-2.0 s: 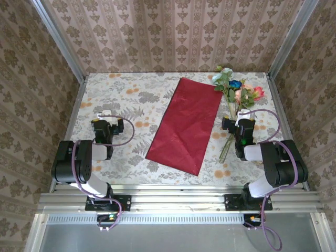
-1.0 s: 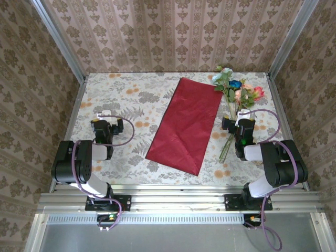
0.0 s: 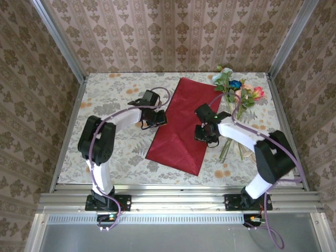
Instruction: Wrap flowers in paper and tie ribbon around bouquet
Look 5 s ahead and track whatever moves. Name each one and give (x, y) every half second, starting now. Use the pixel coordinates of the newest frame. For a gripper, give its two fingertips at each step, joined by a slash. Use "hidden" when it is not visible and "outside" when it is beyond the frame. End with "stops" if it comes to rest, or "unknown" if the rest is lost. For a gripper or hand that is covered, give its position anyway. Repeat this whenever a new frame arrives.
robot's left gripper: (164, 123)/(165, 122) (162, 131)/(163, 131) (151, 126)/(153, 125) (141, 149)/(142, 149) (140, 151)/(140, 151) (139, 151)/(139, 151) (131, 148)/(131, 148) (131, 148)/(132, 147) (140, 145)/(142, 139) (146, 142)/(148, 136) (147, 138)/(148, 138)
robot's right gripper: (198, 138)/(203, 139) (194, 133)/(197, 134) (187, 129)/(196, 129) (145, 156)/(157, 149) (150, 154)/(158, 150) (154, 151)/(156, 150) (150, 153)/(157, 149) (151, 151)/(154, 149) (154, 147)/(156, 147) stops

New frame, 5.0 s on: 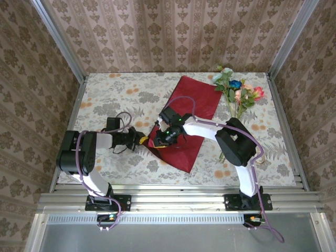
red and brown wrapping paper: (183, 124) (181, 126) (191, 131) (193, 131) (182, 122) (170, 116) (159, 118) (157, 119) (161, 125) (161, 127) (163, 134)
robot's left gripper: (147, 138)/(148, 138) (145, 142)/(145, 142) (143, 130)/(145, 128) (181, 147)/(181, 147) (155, 132)/(155, 132) (131, 130)/(131, 130) (137, 126)/(137, 126) (136, 136)/(136, 136) (125, 129)/(125, 129) (156, 140)/(156, 140) (146, 146)/(146, 146)
robot's right gripper: (155, 146)/(157, 146) (175, 135)/(177, 135) (207, 147)/(209, 148) (211, 145)/(213, 146) (214, 152)/(215, 153) (204, 162)/(212, 164) (196, 139)/(203, 140) (185, 135)/(189, 135) (173, 151)/(181, 153) (184, 135)/(189, 137) (185, 149)/(192, 150)

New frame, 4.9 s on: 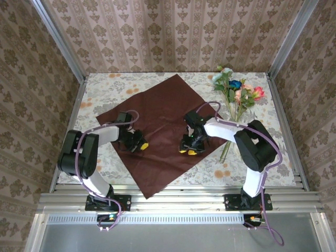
red and brown wrapping paper: (163, 134) (163, 135) (163, 135) (163, 136) (163, 137) (163, 137) (165, 137) (167, 139) stops
coral red rose: (242, 121) (242, 121) (242, 121) (242, 121) (241, 120) (241, 113) (222, 102) (186, 105) (167, 113) (164, 114) (164, 114)
robot's left gripper: (147, 145)/(147, 145) (152, 130)/(152, 130) (157, 141)/(157, 141) (157, 143)/(157, 143) (157, 143)/(157, 143) (157, 143)/(157, 143) (158, 144)/(158, 144) (164, 146)/(164, 146) (156, 139)/(156, 139) (147, 137)/(147, 137) (146, 141)/(146, 141)
robot's right gripper: (182, 151)/(189, 153) (221, 116)/(226, 118) (242, 112)/(245, 115) (242, 111)/(246, 114) (241, 111)/(243, 113) (244, 108)/(244, 108) (239, 95)/(239, 95) (176, 94)/(176, 94) (168, 101)/(176, 104) (235, 102)/(240, 106) (238, 112)/(243, 115)

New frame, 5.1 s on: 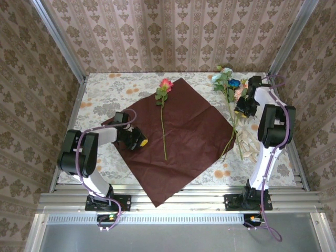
peach flower stem: (237, 116) (239, 115) (241, 105) (214, 101) (176, 113) stops
pale blue flower stem: (228, 107) (228, 107) (228, 107) (228, 107) (228, 107) (228, 107) (228, 107) (229, 107) (225, 104) (212, 94) (201, 100)
cream ribbon: (251, 144) (249, 144) (249, 144) (249, 144) (249, 144) (249, 144) (249, 144) (249, 144) (244, 142) (242, 139) (242, 139)
robot's right gripper: (237, 112)/(242, 115) (239, 114)/(239, 114) (243, 102)/(243, 102) (200, 97)/(200, 97) (175, 105)/(182, 105) (221, 96)/(228, 99) (233, 111)/(239, 114) (227, 110)/(232, 111) (225, 107)/(225, 107) (215, 91)/(215, 91) (190, 110)/(191, 110)

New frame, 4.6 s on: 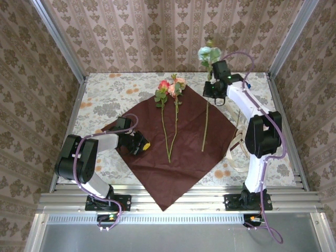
red and brown wrapping paper: (170, 142) (171, 142) (171, 142) (171, 142) (171, 142) (171, 142) (171, 142) (171, 142) (173, 142) (177, 140) (177, 140)
pale blue flower stem: (208, 92) (199, 101) (192, 109) stops
dark blue rose: (238, 115) (238, 115) (237, 114) (234, 109) (231, 103) (223, 102) (207, 107) (191, 112) (182, 114) stops
cream ribbon: (242, 139) (242, 139) (242, 138) (242, 138) (241, 137) (241, 136) (240, 135) (238, 134) stops
robot's left gripper: (149, 145)/(149, 145) (149, 145)/(149, 145) (149, 146)/(150, 146) (150, 146)/(150, 145) (149, 146)/(150, 146) (149, 146)/(150, 146) (150, 146)/(150, 146) (150, 144)/(150, 144) (150, 139)/(150, 138) (148, 137)/(148, 137) (139, 136)/(139, 136)
robot's right gripper: (208, 93)/(208, 93) (188, 110)/(193, 112) (229, 98)/(237, 101) (237, 110)/(242, 112) (239, 109)/(239, 109) (212, 87)/(213, 87) (180, 103)/(187, 104) (185, 123)/(190, 123) (156, 166)/(161, 161) (163, 165)/(170, 159) (153, 181)/(159, 170)

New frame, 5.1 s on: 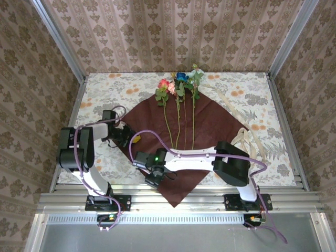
red and brown wrapping paper: (177, 140) (175, 139) (173, 138) (172, 137) (172, 136) (172, 136) (172, 133) (172, 130) stops
robot's left gripper: (139, 138)/(139, 138) (139, 140)/(139, 139) (130, 144)/(133, 138) (132, 168)/(136, 157) (140, 169)/(143, 158) (145, 167)/(146, 163) (146, 164)/(146, 164) (144, 157)/(144, 157) (143, 156)/(143, 156) (143, 156)/(143, 156) (141, 157)/(142, 148)
robot's right gripper: (153, 181)/(159, 171) (158, 176)/(159, 174) (153, 172)/(153, 172) (153, 170)/(154, 170) (152, 169)/(153, 169) (151, 169)/(153, 169) (157, 155)/(164, 153) (187, 145)/(193, 141) (181, 152)/(187, 141) (178, 160)/(183, 148) (173, 146)/(173, 146)

